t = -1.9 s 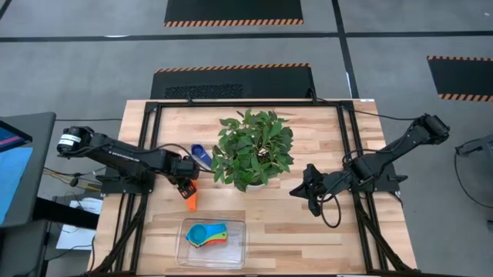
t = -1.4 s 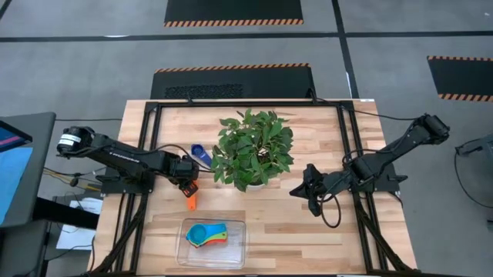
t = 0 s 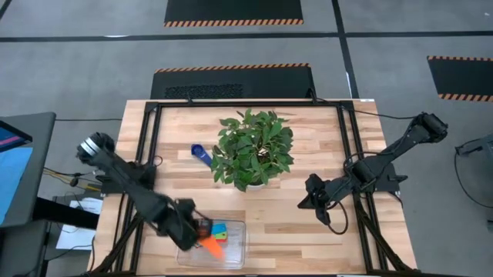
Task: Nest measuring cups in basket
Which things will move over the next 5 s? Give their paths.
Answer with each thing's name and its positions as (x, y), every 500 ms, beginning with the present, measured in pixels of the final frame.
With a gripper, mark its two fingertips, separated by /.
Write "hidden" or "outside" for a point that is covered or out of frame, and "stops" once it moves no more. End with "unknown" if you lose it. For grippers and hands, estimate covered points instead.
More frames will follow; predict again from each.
robot's left gripper: (198, 234)/(198, 234) (202, 237)/(202, 237) (189, 232)/(189, 232) (197, 232)/(197, 232) (196, 235)/(196, 235) (189, 235)/(192, 235) (200, 249)/(203, 249) (191, 257)/(191, 257) (194, 259)/(194, 259) (213, 247)/(213, 247) (217, 252)/(217, 252)
robot's right gripper: (298, 208)/(298, 207) (300, 210)/(300, 210) (305, 214)/(305, 213) (306, 214)/(306, 213) (307, 214)/(307, 213) (307, 214)/(307, 213) (310, 212)/(310, 212) stops

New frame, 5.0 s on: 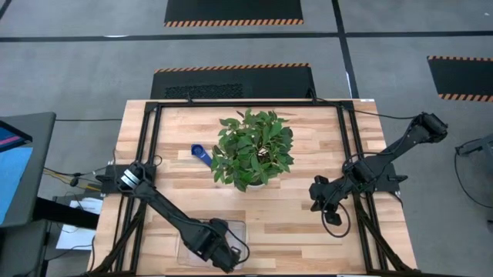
robot's left gripper: (217, 252)/(217, 252) (220, 248)/(220, 248) (227, 250)/(227, 250) (222, 247)/(222, 247) (224, 244)/(224, 244) (228, 239)/(228, 239) (235, 230)/(235, 230) (229, 227)/(229, 227) (188, 175)/(188, 175) (188, 143)/(188, 143) (193, 136)/(193, 136)
robot's right gripper: (311, 211)/(311, 211) (312, 211)/(311, 211) (312, 211)/(312, 210) (312, 211)/(312, 210) (312, 211)/(312, 210) (312, 211)/(312, 210) (311, 211)/(311, 211) (310, 211)/(310, 211) (303, 205)/(303, 204) (294, 187)/(294, 187) (292, 181)/(293, 181)

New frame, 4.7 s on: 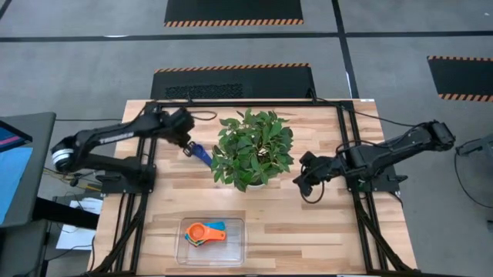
dark blue measuring cup: (202, 155) (202, 155) (202, 155) (202, 155) (203, 155) (203, 155) (203, 155) (203, 157) (203, 158) (196, 167) (193, 187)
robot's left gripper: (189, 139)/(189, 139) (191, 142)/(192, 143) (197, 138)/(198, 144) (198, 137)/(198, 144) (199, 139)/(199, 146) (202, 141)/(201, 148) (202, 142)/(200, 149) (199, 146)/(199, 152) (198, 151)/(198, 153) (188, 163)/(188, 163) (180, 181)/(180, 181)

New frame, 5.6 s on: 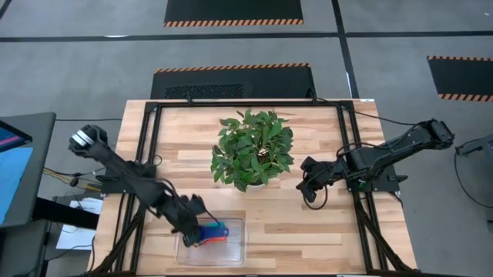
robot's left gripper: (201, 229)/(201, 229) (196, 230)/(196, 230) (193, 228)/(194, 229) (196, 229)/(197, 231) (193, 232)/(195, 237) (188, 231)/(190, 237) (193, 233)/(196, 237) (178, 224)/(178, 224) (172, 218)/(172, 218) (174, 222)/(174, 222) (174, 224)/(174, 224)
robot's right gripper: (296, 188)/(296, 187) (297, 190)/(297, 190) (298, 194)/(298, 194) (298, 194)/(298, 194) (298, 194)/(298, 194) (298, 194)/(299, 194) (300, 198)/(300, 198) (285, 205)/(285, 205) (260, 231)/(260, 231) (234, 238)/(234, 237) (208, 238)/(208, 238)

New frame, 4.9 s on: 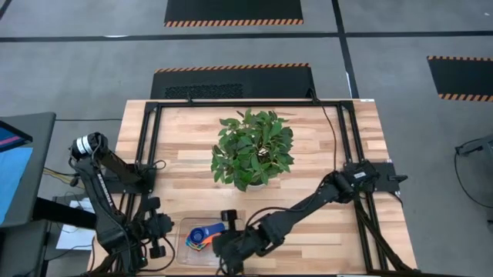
orange measuring cup: (206, 236) (206, 236) (213, 236) (224, 236) (226, 235) stops
dark blue measuring cup: (206, 232) (206, 232) (212, 232) (223, 231) (226, 231) stops
light blue measuring cup: (205, 232) (205, 232) (211, 232) (222, 232) (225, 232) (225, 232) (226, 233) stops
lime green measuring cup: (206, 238) (206, 238) (212, 237) (223, 237) (226, 237) stops
red measuring cup: (206, 239) (206, 239) (212, 239) (223, 239) (226, 239) stops
clear plastic basket: (210, 242) (210, 242) (217, 241) (228, 240) stops
robot's left gripper: (175, 224)/(175, 224) (171, 232)/(171, 232) (175, 239)/(175, 239) (195, 236)/(195, 236) (196, 243)/(196, 243) (203, 244)/(203, 244) (204, 244)/(204, 244) (205, 243)/(205, 243) (205, 243)/(205, 243) (205, 241)/(205, 241) (210, 240)/(210, 240)
robot's right gripper: (214, 240)/(214, 240) (214, 239)/(214, 239) (238, 244)/(238, 244) (239, 242)/(239, 241) (239, 239)/(239, 239) (237, 238)/(238, 237) (233, 232)/(233, 231) (231, 224)/(231, 224) (232, 228)/(232, 227) (230, 229)/(230, 229) (234, 234)/(234, 234)

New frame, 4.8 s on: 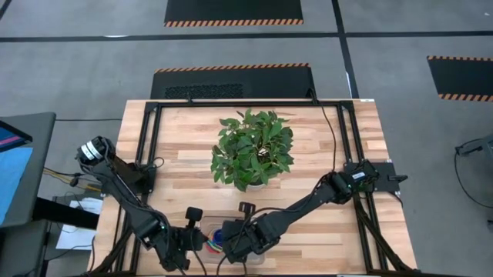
dark blue measuring cup: (229, 234) (228, 233) (229, 234) (230, 234) (230, 234) (231, 235) hidden hidden hidden (233, 245) (241, 246)
robot's left gripper: (209, 239)/(209, 239) (211, 241)/(211, 241) (214, 243)/(214, 243) (220, 239)/(220, 239) (221, 242)/(221, 242) (222, 243)/(222, 243) (221, 242)/(221, 242) (217, 237)/(217, 237) (210, 235)/(210, 235) stops

